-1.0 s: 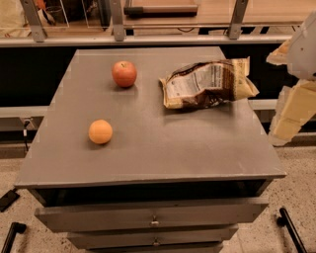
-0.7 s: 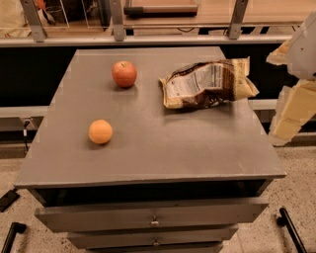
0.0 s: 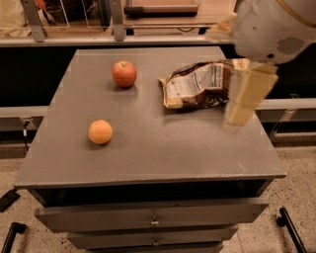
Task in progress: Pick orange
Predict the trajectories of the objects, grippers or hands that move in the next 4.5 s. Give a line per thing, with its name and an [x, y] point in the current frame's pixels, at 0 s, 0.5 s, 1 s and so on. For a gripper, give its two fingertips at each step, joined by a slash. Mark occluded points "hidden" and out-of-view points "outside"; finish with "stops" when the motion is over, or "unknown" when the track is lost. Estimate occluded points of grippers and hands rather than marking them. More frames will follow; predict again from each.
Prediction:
robot gripper: [232, 127]/[207, 37] [192, 120]/[156, 17] [178, 116]/[138, 5] [155, 118]/[114, 24] [130, 128]/[97, 59] [120, 146]/[91, 86] [114, 154]/[86, 98] [108, 155]/[83, 107] [100, 147]/[86, 120] [97, 144]/[86, 123]

